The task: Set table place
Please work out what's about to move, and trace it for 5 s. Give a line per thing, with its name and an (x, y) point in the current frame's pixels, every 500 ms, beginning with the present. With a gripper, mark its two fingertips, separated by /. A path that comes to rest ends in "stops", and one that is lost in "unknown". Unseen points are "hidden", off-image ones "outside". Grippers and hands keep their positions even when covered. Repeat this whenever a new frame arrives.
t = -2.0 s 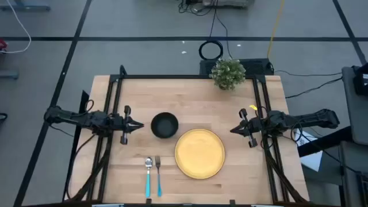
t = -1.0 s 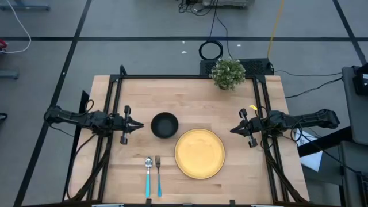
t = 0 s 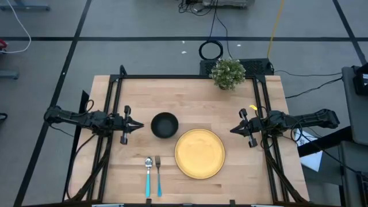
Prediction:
robot's left gripper: (144, 125)/(144, 126) (144, 125)/(144, 126) (144, 125)/(144, 126) (144, 125)/(144, 126) (142, 122)/(142, 123) (142, 123)/(142, 123) (142, 122)/(142, 122) (142, 109)/(142, 109) (151, 108)/(151, 108) (159, 111)/(159, 111) (161, 113)/(161, 113)

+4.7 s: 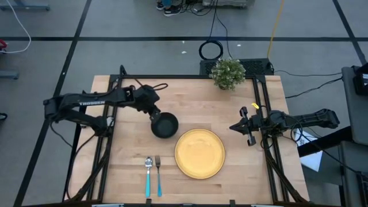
robot's left gripper: (161, 111)/(161, 111) (159, 112)/(159, 112) (160, 114)/(160, 114) (160, 114)/(160, 115) (160, 113)/(161, 117) (159, 110)/(161, 119) (159, 105)/(162, 115) (161, 107)/(163, 116) stops

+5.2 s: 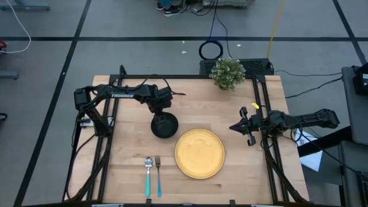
black bowl: (164, 125) (163, 125) (160, 125) (165, 122) (162, 123) (155, 123) (150, 127) (154, 134) (154, 135) (149, 137) (148, 139)
robot's left gripper: (161, 112)/(162, 117) (161, 114)/(161, 115) (158, 114)/(158, 114) (164, 110)/(165, 110) (163, 109)/(163, 109) (156, 109)/(156, 110) (150, 114)/(150, 114) (151, 120)/(151, 120) (155, 122)/(155, 123) (148, 126)/(148, 126) (148, 127)/(148, 127)

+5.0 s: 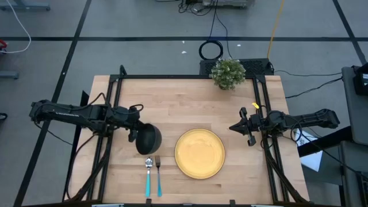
black bowl: (148, 139) (154, 144) (163, 146) (173, 142) (182, 141) (188, 142) (194, 144) (194, 146) (192, 149) (190, 151) (189, 152)
robot's left gripper: (148, 127)/(148, 127) (156, 131)/(156, 131) (165, 132)/(165, 132) (178, 129)/(178, 129) (187, 127)/(187, 128) (192, 130)/(192, 130) (198, 131)/(198, 132) (197, 131)/(197, 131) (196, 137)/(196, 137) (193, 138)/(193, 139) (192, 139)/(192, 139)

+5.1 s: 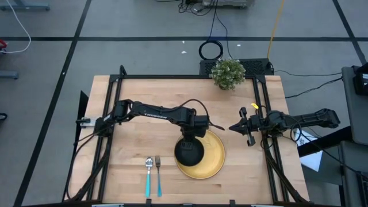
robot's left gripper: (192, 139)/(192, 139) (195, 138)/(195, 139) (196, 137)/(196, 138) (197, 136)/(196, 137) (196, 136)/(196, 137) (196, 135)/(196, 138) (197, 133)/(196, 139) (197, 130)/(195, 137) (193, 119)/(192, 126) (190, 116)/(190, 124) (180, 117)/(180, 118)

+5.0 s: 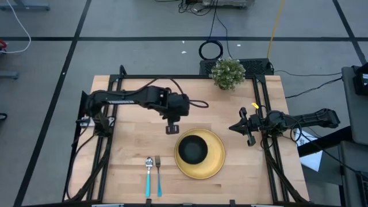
robot's left gripper: (180, 117)/(180, 118) (177, 111)/(177, 111) (172, 125)/(172, 125) (170, 141)/(170, 141) (164, 146)/(164, 146) (163, 159)/(163, 159) (162, 160)/(162, 160) (156, 153)/(156, 153) (148, 144)/(148, 144) (148, 145)/(148, 145) (146, 134)/(146, 134)

